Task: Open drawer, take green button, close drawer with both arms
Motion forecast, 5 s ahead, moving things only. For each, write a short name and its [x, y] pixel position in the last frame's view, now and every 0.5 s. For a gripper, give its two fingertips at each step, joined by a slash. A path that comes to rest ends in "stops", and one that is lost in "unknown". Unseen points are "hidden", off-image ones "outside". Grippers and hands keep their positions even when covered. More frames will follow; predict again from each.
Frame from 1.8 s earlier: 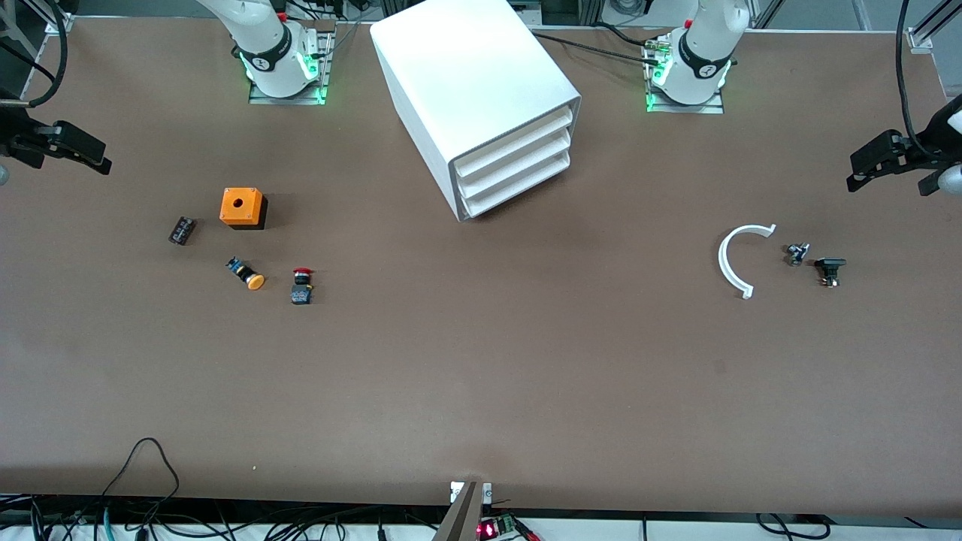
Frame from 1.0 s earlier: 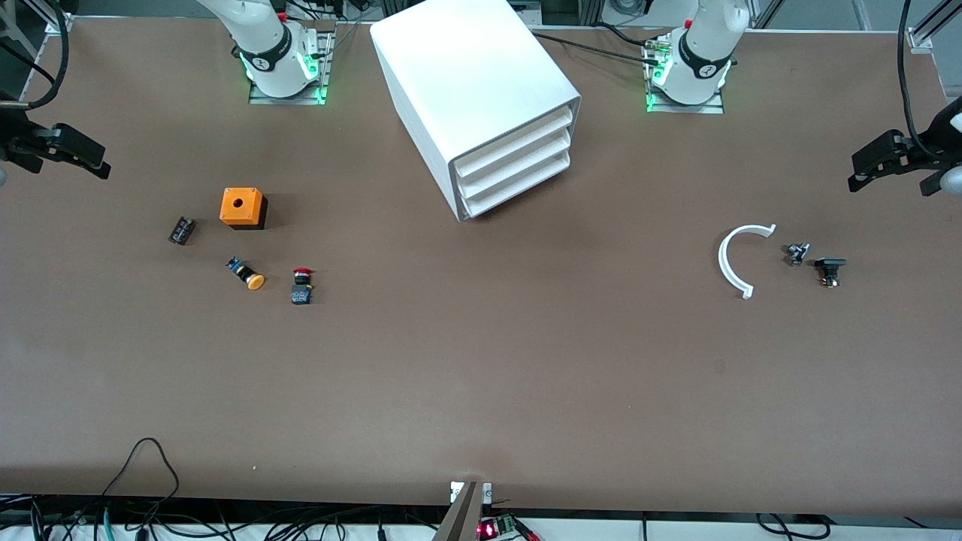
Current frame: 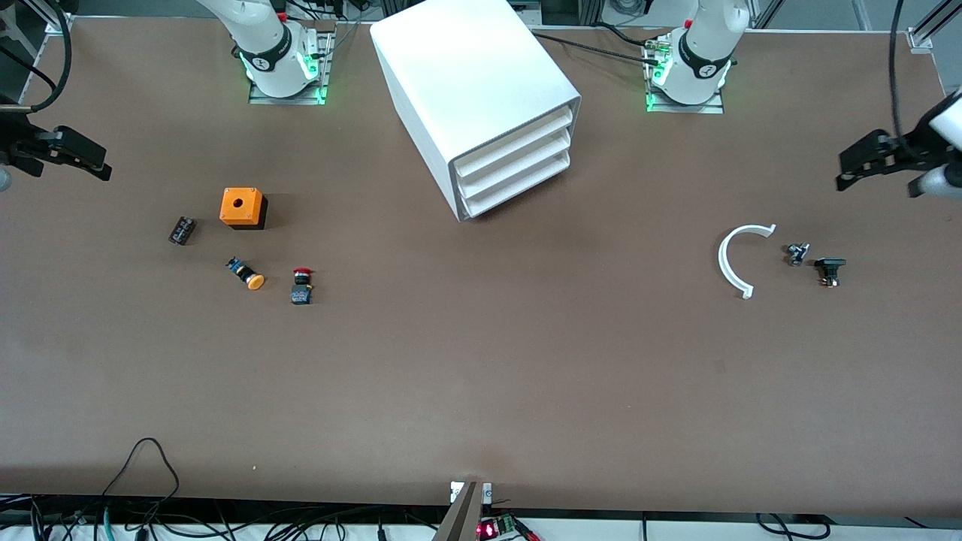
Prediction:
white bottom drawer: [493, 150] [493, 150] [493, 150] [493, 150] [493, 150] [493, 150] [517, 186] [540, 218] stops
robot's left gripper: [840, 185]/[907, 191] [731, 209]/[782, 223] [630, 211]/[662, 220] [571, 185]/[589, 196] [543, 166]/[558, 178] [531, 165]/[539, 171] [574, 219]/[577, 221] [593, 247]/[606, 253] [661, 266]/[684, 280] [744, 253]/[784, 275] [828, 198]/[887, 207]
robot's right gripper: [43, 171]/[106, 175] [44, 171]/[107, 175] [43, 171]/[106, 175] [42, 171]/[105, 175] [42, 171]/[105, 175] [55, 180]/[117, 183] [72, 191]/[132, 193] [119, 208]/[176, 206] [167, 232]/[222, 225] [242, 250]/[292, 237] [336, 264]/[381, 241]

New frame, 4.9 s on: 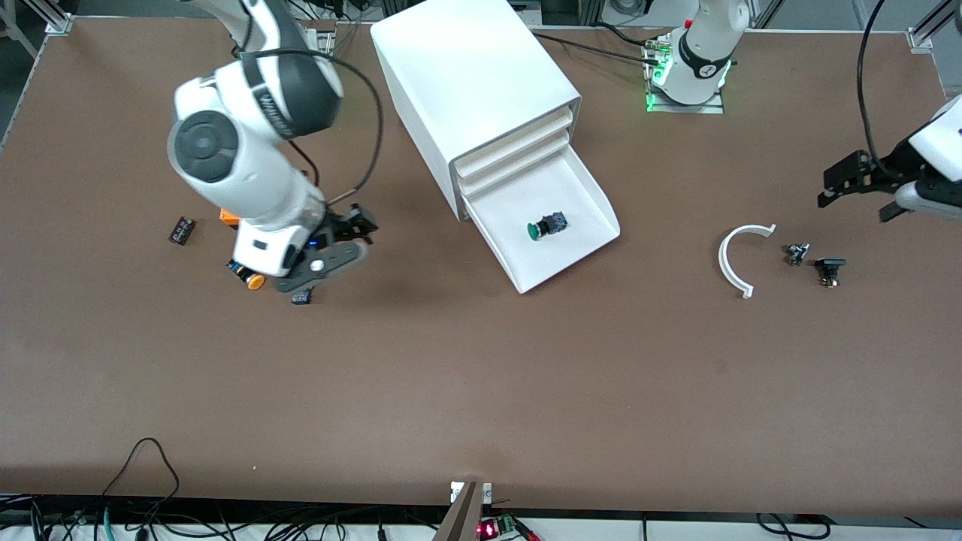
robot's left gripper: [822, 203]/[879, 216] [831, 190]/[891, 188] stops
robot's right gripper: [320, 264]/[367, 241] [436, 265]/[472, 230] [511, 261]/[528, 218] [532, 265]/[538, 224] [547, 248]/[546, 209] [545, 248]/[542, 210] [545, 240]/[541, 203] [539, 241]/[534, 204] [540, 237]/[535, 205] [542, 231]/[538, 208] [542, 228]/[538, 212]

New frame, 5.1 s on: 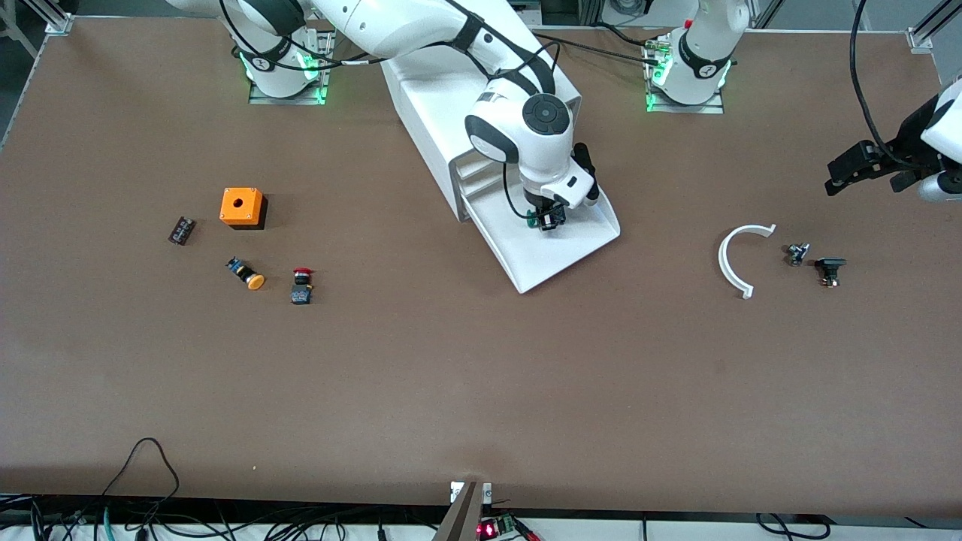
white bottom drawer: [540, 218] [540, 218] [540, 218] [540, 218] [540, 218] [540, 218] [539, 217] [514, 182] [494, 153] stops
green push button: [546, 218] [551, 216] [509, 260] [452, 299] [401, 306] [371, 302] [364, 295] stops
robot's left gripper: [831, 190]/[891, 187] [831, 191]/[892, 188] [823, 198]/[882, 195] [718, 248]/[766, 238] [643, 271]/[680, 254] [604, 279]/[636, 259] [586, 267]/[618, 249] [554, 238]/[588, 225] [523, 195]/[560, 188] [518, 184]/[556, 179] [562, 231]/[600, 219]
robot's right gripper: [542, 228]/[539, 212] [547, 228]/[544, 212] [504, 267]/[508, 249] [442, 300]/[457, 286] [361, 304]/[381, 300] [355, 293]/[373, 293] [351, 292]/[373, 292] [328, 288]/[371, 294] [275, 290]/[324, 301] [176, 266]/[234, 276] [57, 227]/[121, 235]

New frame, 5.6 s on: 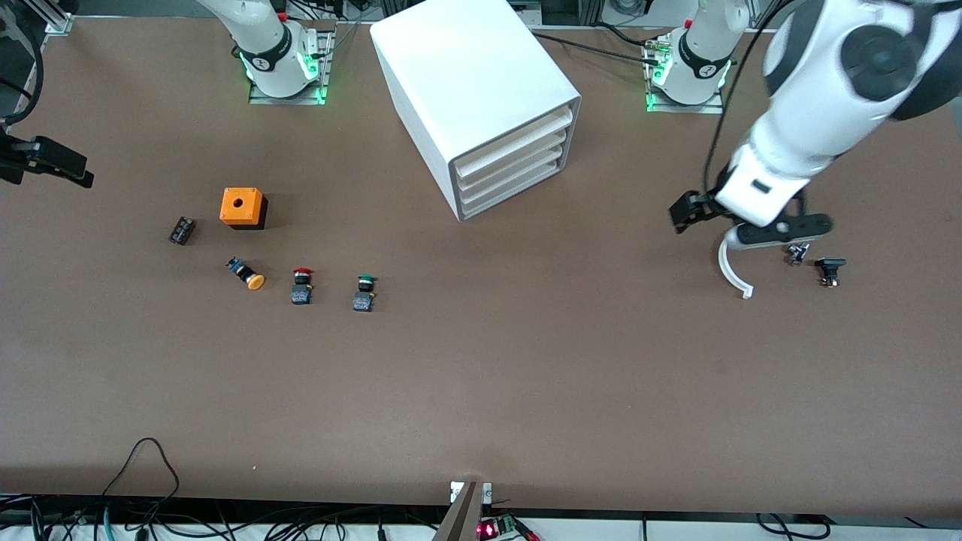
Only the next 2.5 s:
robot's left gripper: [677, 228]/[729, 221] [790, 196]/[852, 197] [838, 173]/[905, 178] [848, 169]/[915, 175] stops
robot's right gripper: [22, 178]/[88, 182] [32, 155]/[94, 161] [38, 149]/[99, 155] [44, 151]/[105, 157] [46, 152]/[107, 157] [53, 146]/[114, 150]

